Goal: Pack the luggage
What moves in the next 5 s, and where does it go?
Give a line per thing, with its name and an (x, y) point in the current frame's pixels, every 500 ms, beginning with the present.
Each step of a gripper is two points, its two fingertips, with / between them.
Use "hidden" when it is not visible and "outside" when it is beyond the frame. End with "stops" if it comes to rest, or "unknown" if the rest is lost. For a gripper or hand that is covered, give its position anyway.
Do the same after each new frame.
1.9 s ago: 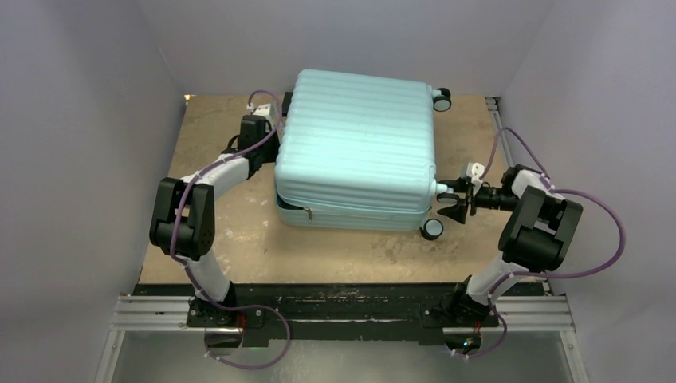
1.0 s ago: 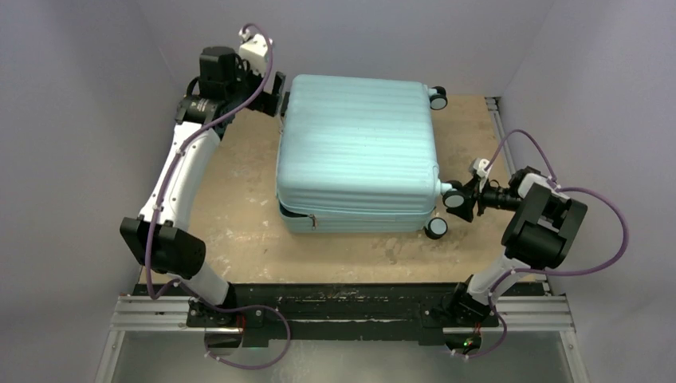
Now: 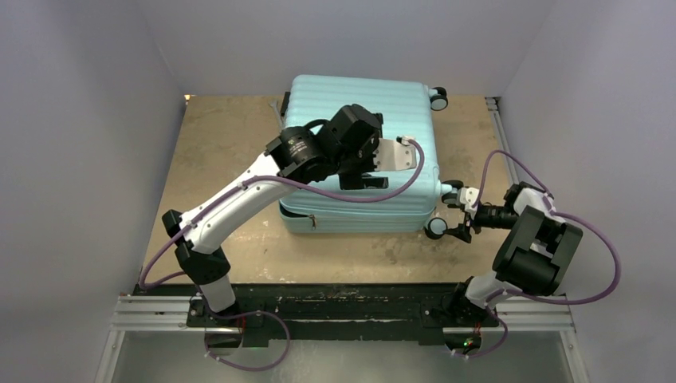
light blue hard-shell suitcase: (358, 154) (358, 154) (358, 154) (358, 154) (358, 154) (358, 154) (357, 154) (354, 153) (349, 150) (342, 145) (340, 144)
robot's left gripper: (357, 129)/(361, 171) (365, 129)/(367, 170) (420, 166)/(415, 204) (451, 164)/(448, 201) (453, 177)/(447, 211) (451, 176)/(447, 198) (450, 173)/(448, 196) (446, 169)/(445, 192) (438, 159)/(441, 182) (430, 150)/(436, 171) (429, 153)/(433, 171)
robot's right gripper: (443, 230)/(447, 206) (440, 224)/(446, 201) (439, 225)/(445, 201) (451, 214)/(460, 196) (456, 217)/(465, 197) (454, 217)/(464, 198) (438, 210)/(445, 191) (431, 210)/(436, 195) (425, 209)/(429, 192) (431, 197)/(434, 186) (425, 200)/(429, 185)

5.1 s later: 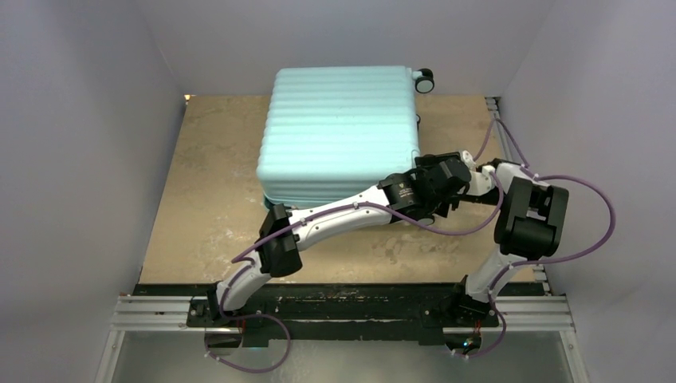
light blue hard-shell suitcase: (340, 144) (338, 143) (335, 144) (334, 146) (334, 148) (332, 150) (332, 150) (331, 151) (328, 153) (324, 155) (320, 157)
robot's left gripper: (429, 153)/(433, 171) (427, 152)/(431, 170) (423, 152)/(428, 169) (425, 162)/(429, 180) (425, 170)/(427, 188) (417, 180)/(419, 198) (417, 180)/(419, 198) (417, 181)/(418, 199) (410, 194)/(409, 212) (399, 215)/(395, 232) (394, 216)/(390, 233)
robot's right gripper: (419, 203)/(422, 187) (412, 201)/(413, 187) (413, 192)/(413, 192) (415, 187)/(415, 187) (416, 180)/(416, 180) (419, 177)/(420, 174) (410, 195)/(411, 182) (402, 189)/(402, 189) (409, 169)/(409, 169) (410, 155)/(410, 155) (413, 146)/(413, 146)

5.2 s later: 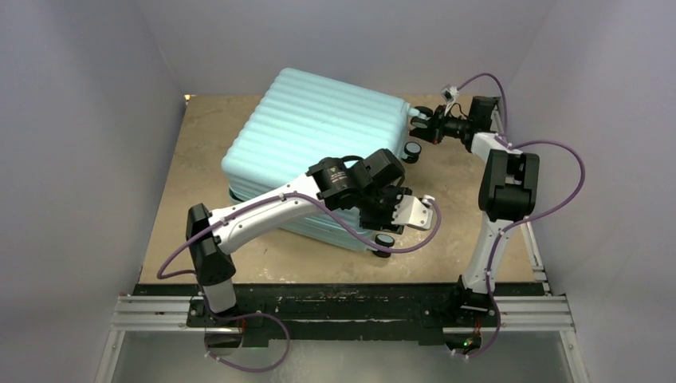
light blue hard-shell suitcase: (318, 158) (310, 157) (301, 157) (289, 161) (275, 173) (260, 179) (250, 181) stops
robot's left gripper: (389, 208)/(385, 226) (370, 209)/(366, 227) (355, 216)/(349, 233) (334, 204)/(326, 239) (224, 93)/(264, 124) (254, 97)/(286, 125) (282, 135)/(302, 166) (275, 146)/(295, 177) (189, 131)/(228, 148) (115, 161)/(158, 163) (90, 205)/(114, 199)
robot's right gripper: (412, 131)/(412, 131) (401, 126)/(401, 126) (394, 130)/(394, 130) (382, 136)/(382, 136) (377, 149)/(377, 149) (344, 190)/(344, 190) (339, 174)/(339, 173) (323, 152)/(323, 152) (299, 127)/(299, 127) (294, 132)/(304, 122) (300, 130)/(310, 117)

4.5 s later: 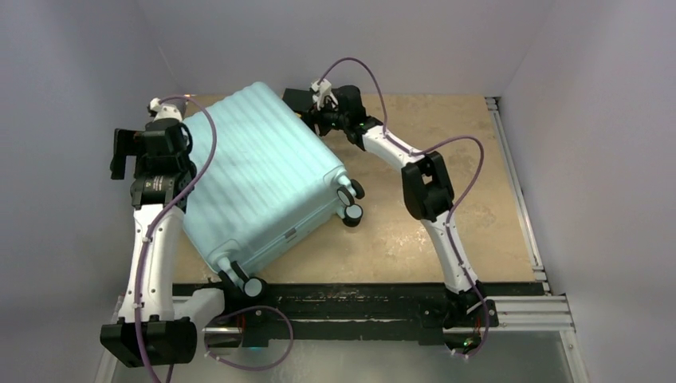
light blue hard-shell suitcase: (248, 179) (248, 179) (248, 179) (249, 178) (256, 175) (274, 173) (277, 169) (283, 167) (283, 163) (287, 169) (312, 176)
robot's left gripper: (111, 164)/(154, 166) (93, 207)/(114, 202) (136, 210)/(146, 207) (143, 214)/(153, 211) (152, 200)/(161, 198) (168, 183)/(178, 183) (170, 176)/(181, 176) (182, 160)/(192, 160) (187, 142)/(197, 143) (208, 112)/(218, 117) (234, 94)/(245, 100)
robot's right gripper: (296, 133)/(306, 122) (301, 132)/(310, 119) (302, 138)/(310, 126) (299, 136)/(306, 125) (305, 137)/(311, 126) (324, 143)/(330, 131) (324, 142)/(331, 133) (332, 145)/(340, 139) (336, 150)/(344, 147) (345, 176)/(354, 171) (348, 193)/(352, 187)

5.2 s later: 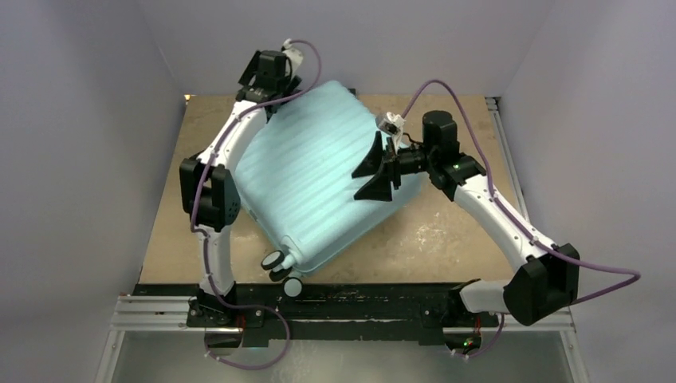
light blue hard-shell suitcase: (324, 180) (367, 189) (372, 189) (372, 189) (372, 189) (372, 189) (372, 189) (373, 188) (378, 177) (390, 152) (393, 148)
robot's left gripper: (255, 81)/(280, 97) (208, 105)/(249, 125) (237, 140)/(268, 168) (262, 181)/(276, 218) (258, 196)/(270, 233) (275, 217)/(278, 254) (285, 228)/(284, 263) (288, 244)/(289, 266) (291, 228)/(295, 244) (314, 195)/(321, 210) (316, 196)/(323, 211)
robot's right gripper: (355, 195)/(352, 175) (360, 180)/(361, 152) (386, 169)/(395, 131) (409, 219)/(409, 180) (399, 217)/(399, 178) (394, 214)/(397, 175) (390, 189)/(400, 153) (390, 183)/(401, 148) (394, 186)/(403, 148) (407, 222)/(409, 190) (415, 222)/(425, 200)

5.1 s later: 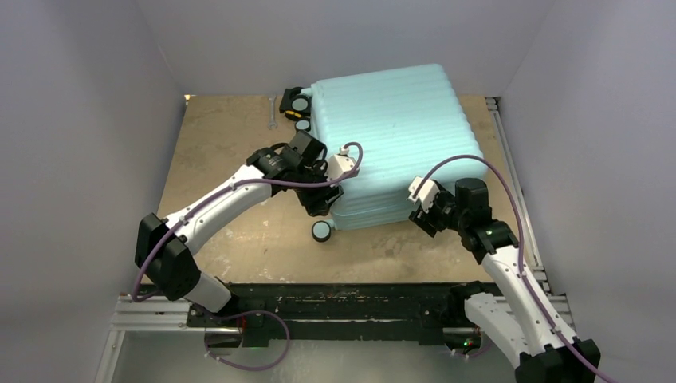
robot's left gripper: (319, 197)/(327, 211) (329, 195)/(337, 208) (332, 196)/(340, 208) (333, 196)/(341, 208) (339, 192)/(346, 204) (345, 192)/(352, 203) (346, 192)/(353, 203) (346, 193)/(353, 204) (345, 194)/(351, 205) (343, 190)/(351, 206) (346, 195)/(352, 207)
robot's right gripper: (416, 217)/(428, 198) (430, 206)/(447, 191) (436, 197)/(445, 189) (430, 216)/(442, 196) (475, 193)/(480, 188) (466, 187)/(468, 185) (458, 186)/(459, 185) (455, 190)/(457, 186) (452, 196)/(456, 184) (428, 206)/(434, 187) (434, 206)/(443, 189)

